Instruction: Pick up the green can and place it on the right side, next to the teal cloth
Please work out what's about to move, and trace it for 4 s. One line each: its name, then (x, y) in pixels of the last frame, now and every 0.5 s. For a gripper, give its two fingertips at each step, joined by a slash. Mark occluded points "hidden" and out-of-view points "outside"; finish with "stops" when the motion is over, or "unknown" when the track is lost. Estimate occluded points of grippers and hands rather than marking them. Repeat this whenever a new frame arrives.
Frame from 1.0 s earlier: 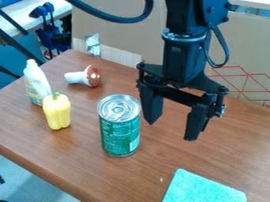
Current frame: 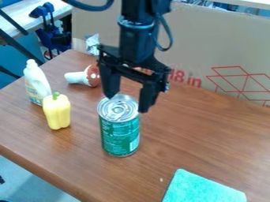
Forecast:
green can: (119, 126) (119, 126) (126, 125) (137, 123) (181, 127) (226, 136) (240, 155) (242, 165) (236, 168)
teal cloth: (200, 191) (200, 191) (200, 191) (200, 191) (200, 191) (200, 191) (200, 191) (197, 192) (190, 193)
black robot gripper: (110, 98)/(143, 112) (100, 113)/(130, 122) (112, 117)/(141, 124) (124, 115)/(154, 124) (169, 118)/(203, 127) (214, 125)/(251, 134) (225, 144)/(265, 158) (220, 146)/(261, 162) (202, 135)/(247, 152)

